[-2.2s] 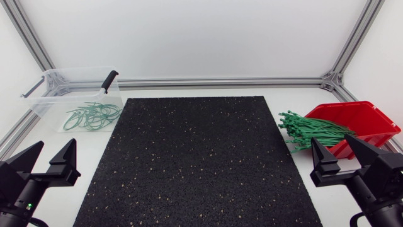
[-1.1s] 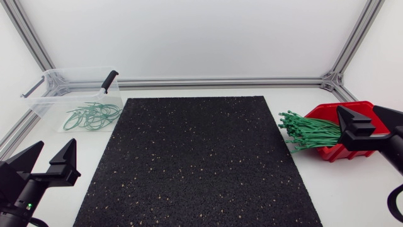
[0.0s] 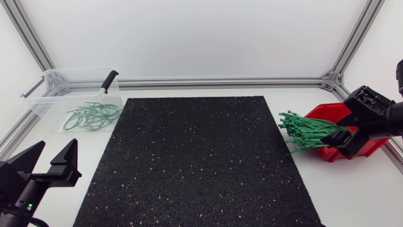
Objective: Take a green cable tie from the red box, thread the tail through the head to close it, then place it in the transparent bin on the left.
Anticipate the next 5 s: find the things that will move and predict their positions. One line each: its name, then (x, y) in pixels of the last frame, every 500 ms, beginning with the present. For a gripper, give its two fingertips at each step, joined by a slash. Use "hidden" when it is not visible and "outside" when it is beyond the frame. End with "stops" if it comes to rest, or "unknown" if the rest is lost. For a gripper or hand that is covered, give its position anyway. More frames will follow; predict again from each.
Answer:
green cable tie: (326, 139) (326, 139) (326, 139) (326, 139) (327, 140) (327, 141) (330, 135) (329, 127) (323, 114) (317, 102) (293, 112)
robot's left gripper: (46, 142)/(80, 140) (46, 142)/(80, 140) (47, 142)/(81, 140) (47, 142)/(81, 140) (47, 142)/(81, 140) (47, 142)/(81, 140) (47, 142)/(81, 140) (48, 142)/(82, 140) (48, 142)/(82, 140) (44, 138)/(78, 136) (53, 130)/(86, 131)
robot's right gripper: (319, 142)/(336, 125) (322, 152)/(327, 132) (320, 151)/(320, 136) (314, 146)/(314, 136) (312, 150)/(312, 142) (310, 149)/(310, 147) (315, 140)/(315, 140) (314, 122)/(314, 122) (320, 82)/(321, 81) (312, 66)/(313, 65) (266, 84)/(267, 84)

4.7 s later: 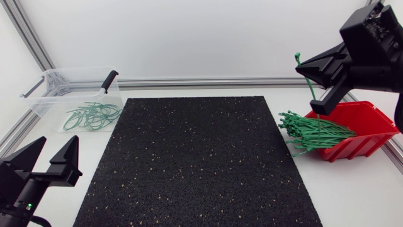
green cable tie: (314, 97) (278, 122) (245, 145) (228, 153) (217, 146) (214, 146) (214, 146) (215, 143) (214, 141) (211, 140) (209, 139)
robot's left gripper: (46, 137)/(81, 136) (65, 125)/(94, 127) (124, 129)/(142, 143) (173, 125)/(191, 147) (199, 122)/(217, 139) (210, 119)/(221, 127) (215, 116)/(219, 118) (217, 117)/(217, 117) (216, 116)/(216, 117) (213, 116)/(213, 116) (207, 109)/(207, 109)
robot's right gripper: (293, 70)/(294, 69) (252, 95)/(252, 95) (219, 112)/(220, 112) (214, 110)/(215, 110) (207, 101)/(207, 101) (206, 101)/(206, 101) (206, 104)/(207, 104) (207, 104)/(208, 104) (209, 92)/(221, 90) (217, 99)/(234, 96) (223, 116)/(239, 112)

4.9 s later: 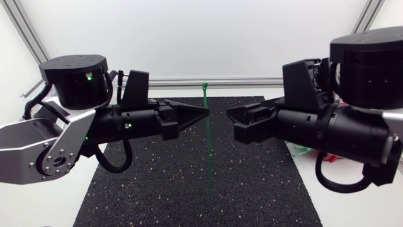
green cable tie: (208, 141) (210, 134) (212, 130) (216, 131) (220, 132) (227, 146) (229, 161) (229, 166) (227, 166) (227, 166) (214, 164)
robot's left gripper: (209, 113)/(209, 113) (204, 95)/(204, 95) (211, 100)/(211, 100) (212, 102)/(212, 102) (214, 104)/(225, 103) (199, 97)/(213, 99) (209, 111)/(220, 117) (216, 120)/(225, 125) (221, 121)/(223, 121) (222, 120)/(222, 120) (207, 116)/(207, 116)
robot's right gripper: (224, 113)/(239, 109) (212, 125)/(228, 119) (208, 128)/(224, 120) (210, 124)/(219, 120) (212, 128)/(213, 128) (222, 141)/(222, 141) (219, 146)/(219, 146) (217, 149)/(217, 149) (216, 151)/(216, 151) (216, 152)/(216, 152) (215, 151)/(221, 145)

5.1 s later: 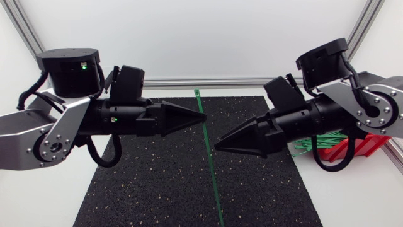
green cable tie: (210, 164) (214, 177) (213, 182) (212, 185) (213, 188) (213, 187) (213, 187) (213, 187) (215, 181) (216, 169) (213, 164)
robot's left gripper: (207, 120)/(207, 120) (215, 139)/(215, 139) (215, 144)/(215, 144) (216, 147)/(216, 148) (216, 136)/(218, 143) (216, 131)/(218, 136) (216, 133)/(218, 136) (217, 133)/(217, 134) (217, 133)/(217, 133) (202, 107)/(202, 107) (203, 102)/(203, 102)
robot's right gripper: (212, 149)/(219, 140) (205, 160)/(211, 146) (207, 155)/(208, 152) (206, 160)/(206, 159) (207, 163)/(207, 163) (208, 161)/(208, 161) (208, 161)/(208, 161) (208, 161)/(208, 161) (208, 161)/(208, 161) (219, 156)/(225, 146) (223, 165)/(232, 139)

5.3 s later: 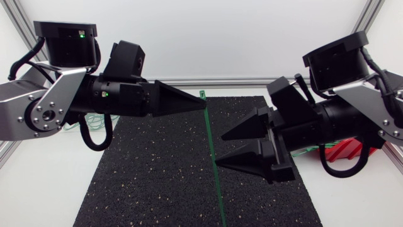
robot's left gripper: (207, 107)/(207, 107) (209, 109)/(209, 109) (210, 110)/(210, 110) (211, 111)/(211, 111) (213, 110)/(213, 110) (215, 108)/(216, 108) (216, 107)/(217, 107) (216, 105)/(217, 105) stops
robot's right gripper: (212, 165)/(219, 138) (206, 144)/(208, 136) (206, 139)/(206, 138) (201, 141)/(201, 141) (204, 141)/(204, 141) (208, 134)/(208, 134) stops

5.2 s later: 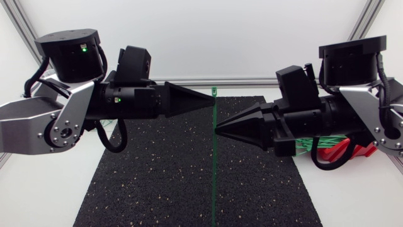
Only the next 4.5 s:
green cable tie: (214, 165) (203, 163) (196, 159) (191, 156) (190, 155) (189, 156) (188, 157) (183, 155) (178, 143) (177, 139)
robot's left gripper: (215, 102)/(215, 102) (202, 100)/(202, 100) (196, 94)/(196, 94) (190, 91)/(190, 91) (190, 91)/(190, 91) (190, 93)/(190, 93) (189, 92)/(189, 92) (180, 95)/(180, 95) (168, 79)/(168, 79) (168, 80)/(168, 80)
robot's right gripper: (213, 132)/(215, 127) (231, 131)/(240, 121) (239, 136)/(248, 120) (240, 161)/(240, 131) (232, 175)/(228, 140) (221, 164)/(222, 125) (207, 182)/(192, 147) (192, 181)/(176, 159) (187, 198)/(172, 180) (183, 194)/(174, 183)

